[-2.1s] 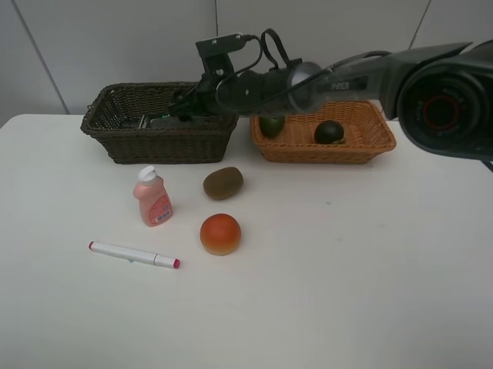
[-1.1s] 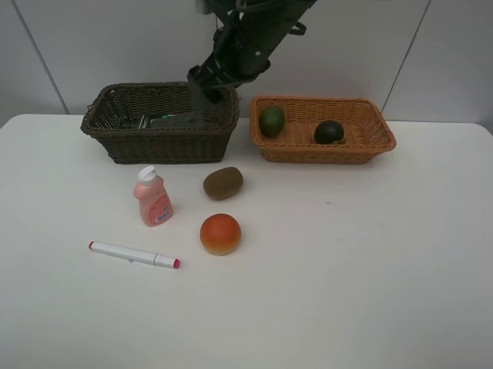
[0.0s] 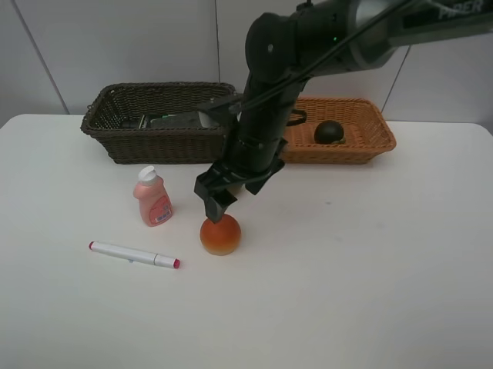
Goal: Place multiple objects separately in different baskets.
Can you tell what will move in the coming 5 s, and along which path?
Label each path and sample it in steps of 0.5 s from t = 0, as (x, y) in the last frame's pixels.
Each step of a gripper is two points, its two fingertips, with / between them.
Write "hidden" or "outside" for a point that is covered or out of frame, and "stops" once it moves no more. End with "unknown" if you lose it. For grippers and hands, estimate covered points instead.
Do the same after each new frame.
orange-red peach: (220, 234) (220, 234) (220, 234) (220, 234) (220, 234) (220, 236) (220, 237) (219, 237) (217, 239) (217, 234) (219, 207)
right gripper: (214, 221)/(253, 193) (203, 243)/(242, 212) (202, 251)/(240, 221) (202, 251)/(240, 221) (202, 251)/(240, 221) (201, 250)/(240, 220) (202, 252)/(240, 222) (203, 252)/(237, 225) (207, 248)/(233, 227) (207, 244)/(233, 222) (208, 215)/(235, 194)

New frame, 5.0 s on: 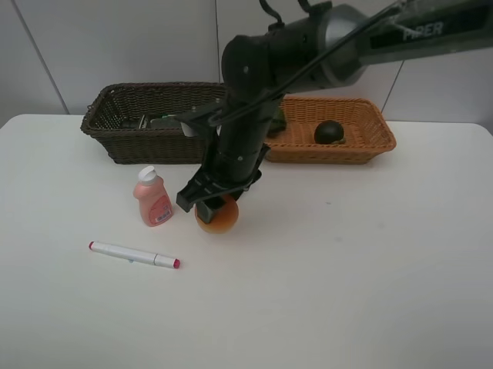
orange-red peach: (216, 213) (254, 137) (290, 104) (297, 121) (298, 130) (298, 135) stops
right gripper: (206, 222)/(233, 200) (243, 143)/(272, 127) (279, 108)/(307, 98) (284, 119)/(314, 112) (280, 122)/(317, 115) (278, 127)/(316, 120) (273, 145)/(294, 132) (239, 166)/(257, 151) (222, 201)/(232, 179) (220, 205)/(227, 182) (225, 204)/(230, 181)

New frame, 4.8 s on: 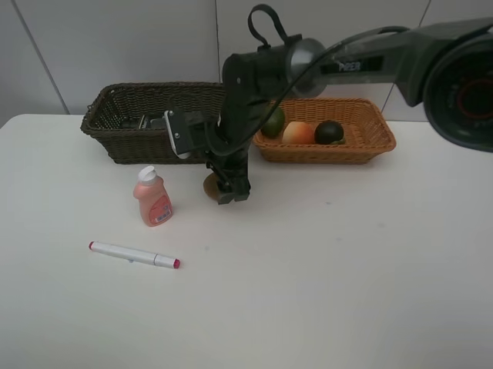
brown kiwi: (223, 183) (223, 183) (223, 185) (224, 184) (228, 172) (229, 88) (299, 60) (352, 60) (353, 94) (351, 105) (350, 115)
right gripper: (223, 204)/(228, 181) (229, 206)/(233, 182) (230, 204)/(233, 182) (233, 199)/(234, 180) (239, 188)/(238, 168) (240, 106)/(237, 85) (285, 70)/(314, 55) (337, 68)/(368, 59) (341, 101)/(369, 96) (338, 111)/(367, 106) (330, 112)/(366, 110)

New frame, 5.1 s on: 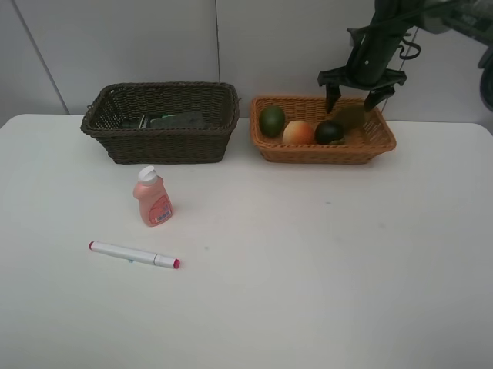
brown kiwi: (350, 118) (351, 122) (352, 127) stops

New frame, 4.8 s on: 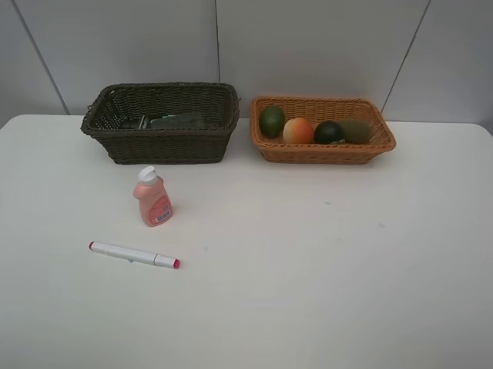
left gripper: outside outside outside outside outside outside outside (49, 77)/(42, 72) (108, 125)/(96, 117) (138, 163)/(124, 149) (143, 183)/(129, 164)

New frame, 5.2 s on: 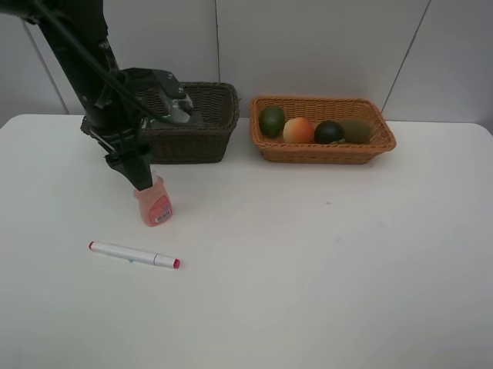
pink bottle with white cap: (153, 198) (153, 198) (153, 198) (153, 198) (153, 198) (152, 200) (151, 203) (148, 191) (142, 122) (149, 82) (169, 79)
left gripper: (146, 188)/(132, 168) (153, 198)/(139, 177) (161, 207)/(146, 185) (163, 213)/(147, 190) (164, 218)/(148, 194) (161, 216)/(148, 196) (158, 214)/(148, 198) (155, 199)/(147, 185) (150, 128)/(141, 117) (159, 87)/(148, 78) (177, 85)/(166, 77)

